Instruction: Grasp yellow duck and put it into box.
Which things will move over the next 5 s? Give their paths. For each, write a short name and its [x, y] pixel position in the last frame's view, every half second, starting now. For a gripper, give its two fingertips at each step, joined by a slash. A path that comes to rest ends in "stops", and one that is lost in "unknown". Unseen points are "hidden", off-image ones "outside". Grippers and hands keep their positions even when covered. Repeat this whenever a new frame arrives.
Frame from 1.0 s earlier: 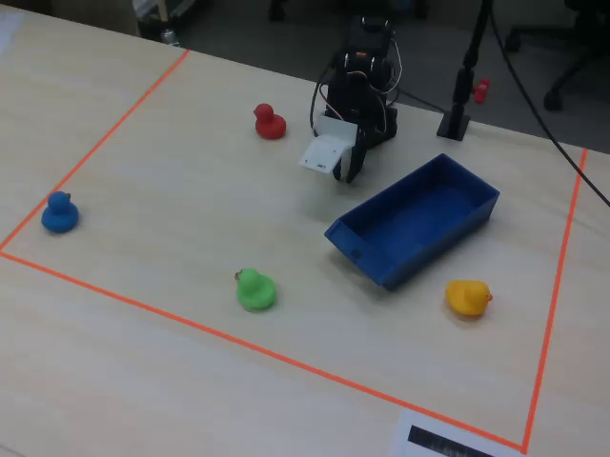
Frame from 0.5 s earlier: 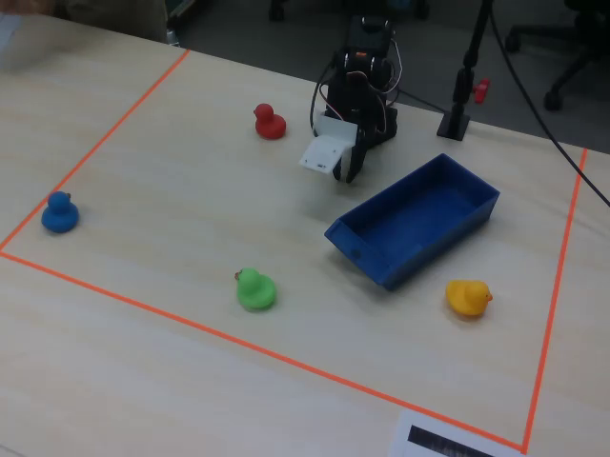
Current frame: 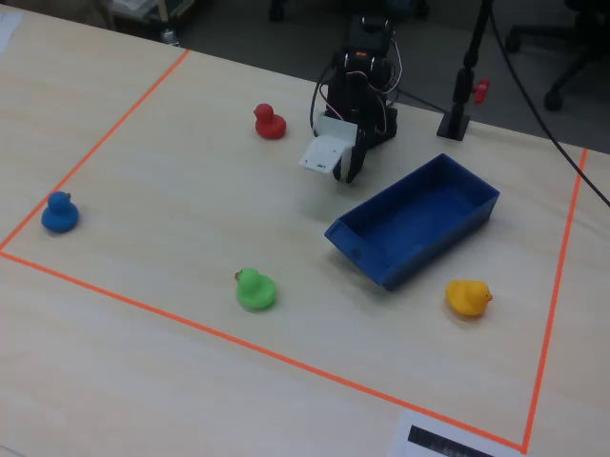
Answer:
yellow rubber duck: [468, 298] [468, 298] [468, 298] [468, 298] [468, 298] [468, 298] [468, 298] [467, 297] [463, 294] [382, 185] [396, 199]
gripper: [340, 182]/[343, 183] [340, 182]/[340, 182] [338, 181]/[338, 181] [341, 149]/[373, 157] [460, 197]/[516, 198] [461, 263]/[517, 262] [460, 284]/[515, 283] [456, 296]/[506, 297] [458, 296]/[465, 296] [387, 194]/[393, 194] [384, 190]/[388, 192]

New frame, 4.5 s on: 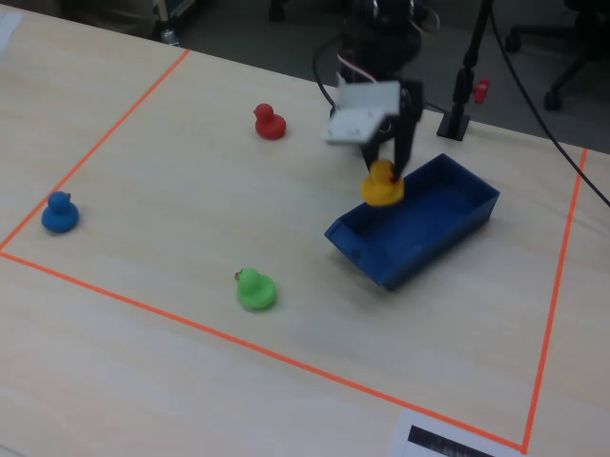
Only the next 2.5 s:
yellow rubber duck: [382, 185] [396, 199] [409, 212] [408, 220] stops
gripper: [387, 194]/[393, 194] [384, 190]/[388, 192] [396, 204]/[408, 210] [352, 178]/[379, 184] [330, 190]/[330, 190] [335, 180]/[335, 180]

